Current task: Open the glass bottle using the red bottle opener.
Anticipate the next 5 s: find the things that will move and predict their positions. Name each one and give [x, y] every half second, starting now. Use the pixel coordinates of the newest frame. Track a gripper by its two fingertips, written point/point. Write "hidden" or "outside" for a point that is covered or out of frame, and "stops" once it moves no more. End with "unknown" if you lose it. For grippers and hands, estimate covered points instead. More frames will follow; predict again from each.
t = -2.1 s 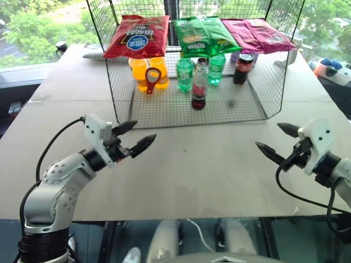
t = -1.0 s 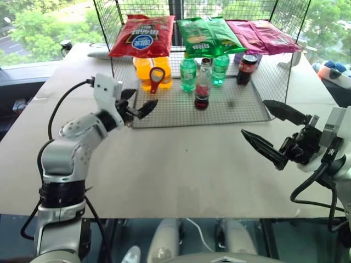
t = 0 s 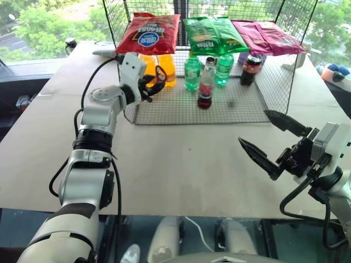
red bottle opener: [159, 77] [159, 76] [160, 76] [160, 75] [161, 76] [173, 85] [196, 94] [208, 96] [209, 93] [202, 96] [197, 102]
left gripper: [155, 76]/[166, 82] [154, 73]/[167, 82] [152, 69]/[169, 80] [160, 72]/[164, 75] [162, 75]/[164, 77] [174, 85]/[176, 87] [197, 93]/[198, 95] [208, 94]/[210, 96] [209, 91]/[211, 93] [199, 92]/[201, 94] [190, 96]/[192, 98]
right gripper: [238, 138]/[263, 111] [237, 138]/[262, 111] [235, 139]/[261, 112] [235, 138]/[262, 112] [235, 136]/[261, 111] [230, 135]/[254, 111] [219, 129]/[242, 106] [211, 115]/[233, 97] [202, 105]/[220, 92] [196, 102]/[210, 92] [193, 105]/[202, 94]

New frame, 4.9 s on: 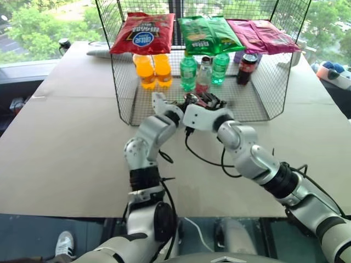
red bottle opener: [198, 101] [196, 103] [196, 103] [196, 104] [194, 105] [193, 102] [192, 102] [191, 101] [190, 101] [190, 101] [195, 100]
left gripper: [191, 95]/[193, 98] [188, 96]/[190, 99] [188, 95]/[190, 98] [188, 97]/[190, 100] [186, 99]/[188, 101] [185, 96]/[187, 99] [183, 95]/[185, 98] [181, 95]/[184, 99] [181, 95]/[185, 99] [180, 95]/[186, 100] [177, 92]/[189, 90]
right gripper: [194, 105]/[203, 93] [193, 106]/[199, 95] [194, 106]/[199, 98] [195, 106]/[197, 102] [194, 106]/[196, 103] [191, 106]/[196, 97] [191, 106]/[196, 97] [193, 104]/[196, 100] [192, 103]/[195, 100] [191, 103]/[194, 100] [198, 102]/[201, 99]

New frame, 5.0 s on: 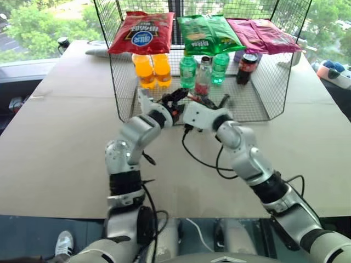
red bottle opener: [195, 100] [233, 109] [251, 111] [259, 113] [261, 113] [262, 107] [262, 91] [245, 99] [229, 107] [216, 113] [213, 114]
glass cola bottle: [203, 84] [202, 83] [202, 83] [203, 83] [203, 84] [206, 93] [209, 110] [207, 118] [205, 126] [203, 133] [203, 133]
metal bottle cap: [205, 59] [204, 58] [205, 58] [205, 58] [205, 58] [208, 67] [211, 84] [209, 93] [207, 103] [205, 110] [203, 110]
left gripper: [177, 92]/[189, 90] [178, 84]/[194, 90] [194, 82]/[211, 92] [196, 82]/[213, 87] [197, 81]/[213, 85] [200, 87]/[216, 96] [206, 100]/[218, 116] [205, 108]/[216, 124] [205, 115]/[214, 132] [204, 122]/[213, 139] [205, 118]/[217, 139]
right gripper: [198, 102]/[201, 99] [236, 115]/[240, 111] [254, 118]/[259, 115] [263, 121]/[267, 117] [264, 121]/[269, 118] [265, 115]/[269, 111] [264, 99]/[270, 95] [250, 107]/[255, 103] [235, 116]/[240, 111] [222, 122]/[226, 117] [219, 122]/[223, 117]

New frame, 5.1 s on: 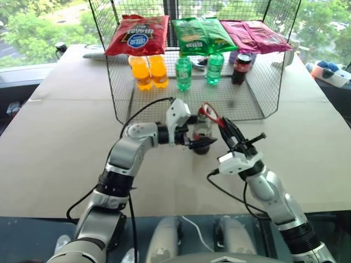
red bottle opener: [212, 114] [213, 113] [214, 112] [214, 113] [215, 113] [213, 112] [211, 111] [213, 111] [216, 110] [209, 107] [209, 108]
metal bottle cap: [202, 111] [203, 110] [204, 110] [204, 109] [205, 109] [204, 108] [202, 107] [204, 107] [206, 106] [201, 104] [201, 104]
left gripper: [205, 118]/[218, 139] [207, 116]/[217, 135] [208, 117]/[216, 130] [209, 116]/[217, 130] [209, 116]/[217, 130] [208, 116]/[217, 129] [207, 115]/[216, 128] [208, 115]/[217, 128] [209, 115]/[218, 127] [206, 114]/[215, 125] [205, 114]/[215, 126]
right gripper: [218, 122]/[222, 117] [219, 121]/[223, 116] [220, 120]/[224, 116] [221, 121]/[225, 116] [222, 121]/[225, 116] [219, 120]/[223, 115] [217, 118]/[221, 114] [220, 117]/[224, 113] [223, 116]/[227, 111] [215, 114]/[220, 110] [215, 114]/[220, 110]

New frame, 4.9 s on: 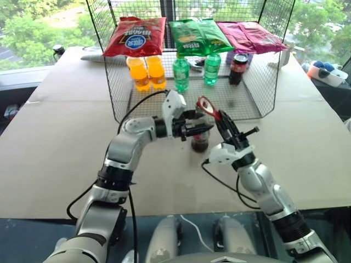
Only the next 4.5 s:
red bottle opener: [208, 107] [211, 109] [214, 108] [220, 102] [242, 105] [252, 124] [252, 129] [253, 131] [251, 139] [247, 151]
glass cola bottle: [201, 129] [202, 130] [203, 130] [207, 131] stops
metal bottle cap: [200, 104] [202, 105] [206, 105] [216, 100] [224, 100] stops
left gripper: [205, 114]/[214, 125] [206, 115]/[216, 127] [209, 115]/[218, 128] [214, 115]/[223, 130] [216, 117]/[225, 131] [211, 117]/[220, 130] [211, 117]/[220, 131] [210, 117]/[220, 131] [209, 111]/[221, 135] [190, 112]/[201, 135]
right gripper: [215, 114]/[219, 110] [217, 115]/[222, 110] [223, 113]/[227, 108] [228, 106]/[231, 102] [245, 113]/[249, 109] [254, 134]/[258, 131] [254, 138]/[259, 135] [254, 140]/[259, 137] [250, 145]/[262, 139] [243, 147]/[268, 136]

